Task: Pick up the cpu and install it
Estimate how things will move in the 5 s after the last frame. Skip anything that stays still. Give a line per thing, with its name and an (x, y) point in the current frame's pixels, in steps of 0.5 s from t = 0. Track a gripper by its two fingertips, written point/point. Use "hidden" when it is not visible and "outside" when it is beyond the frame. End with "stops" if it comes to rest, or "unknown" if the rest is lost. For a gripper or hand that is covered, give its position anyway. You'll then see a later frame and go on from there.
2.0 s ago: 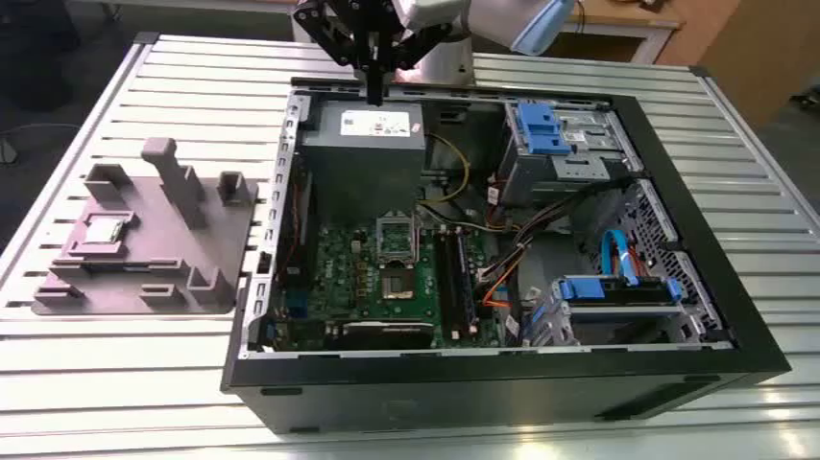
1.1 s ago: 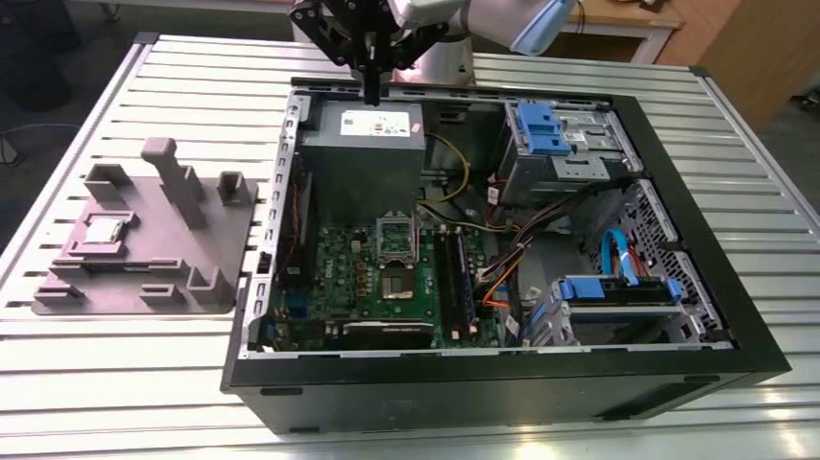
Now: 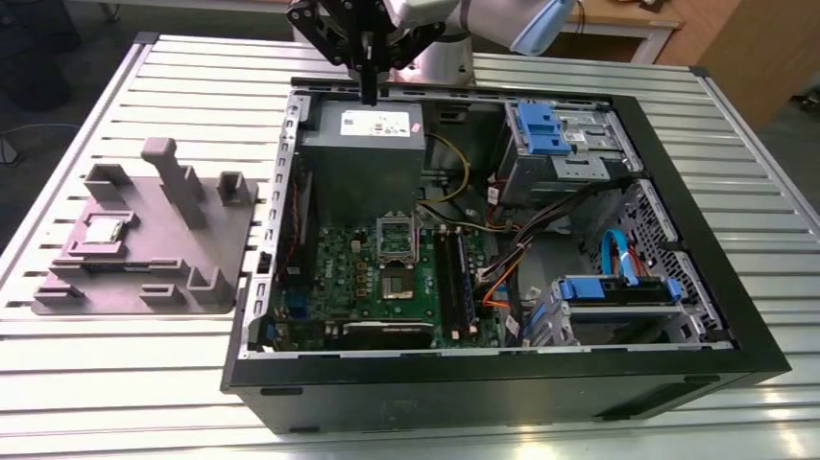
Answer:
gripper: (370, 106)/(370, 106) (369, 106)/(369, 106) (366, 106)/(366, 106) (364, 106)/(364, 106) (362, 106)/(362, 106) (362, 106)/(361, 106) (360, 106)/(360, 106) (359, 106)/(358, 106) (357, 106)/(357, 106) (354, 106)/(354, 106) (328, 107)/(328, 107)

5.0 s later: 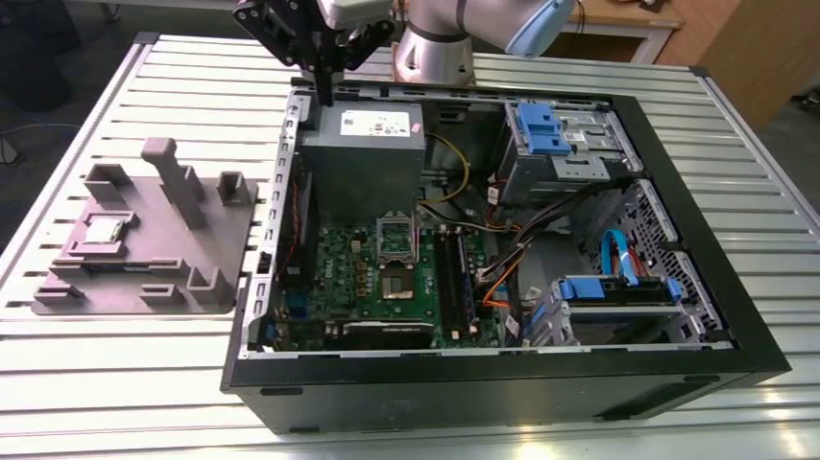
gripper: (328, 107)/(328, 107) (328, 107)/(327, 107) (327, 107)/(327, 107) (325, 107)/(325, 107) (325, 107)/(324, 107) (321, 107)/(321, 107) (320, 107)/(319, 107) (317, 107)/(317, 107) (316, 107)/(316, 107) (310, 108)/(309, 108) (308, 108)/(307, 108)

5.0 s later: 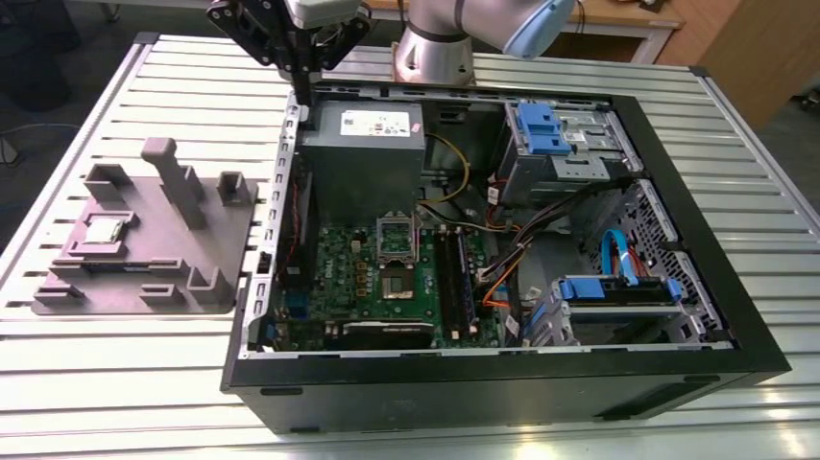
gripper: (308, 108)/(307, 108) (307, 108)/(307, 108) (307, 108)/(307, 108) (305, 108)/(305, 108) (301, 108)/(301, 108) (300, 108)/(300, 108) (299, 108)/(299, 108) (296, 108)/(296, 108) (295, 108)/(295, 108) (291, 108)/(291, 108) (285, 107)/(285, 107)

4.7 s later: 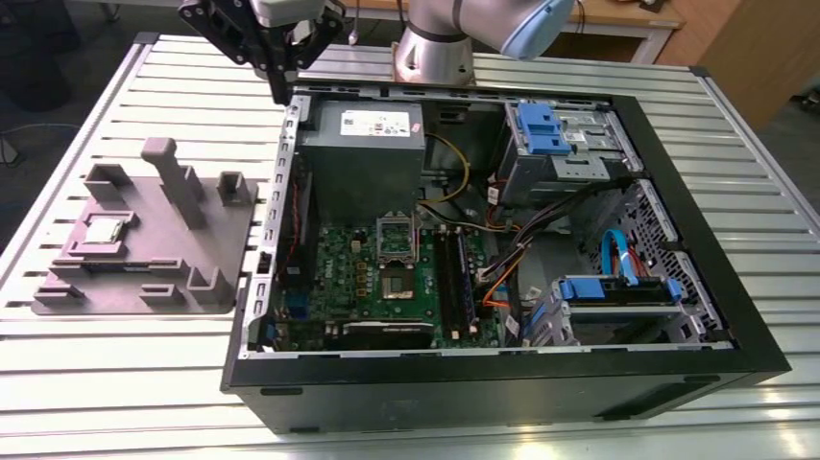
gripper: (286, 107)/(286, 107) (284, 107)/(284, 107) (283, 107)/(283, 107) (279, 107)/(279, 107) (276, 107)/(275, 107) (274, 107)/(274, 107) (272, 107)/(272, 107) (271, 107)/(271, 107) (268, 107)/(268, 107) (263, 107)/(263, 107) (261, 107)/(261, 107)

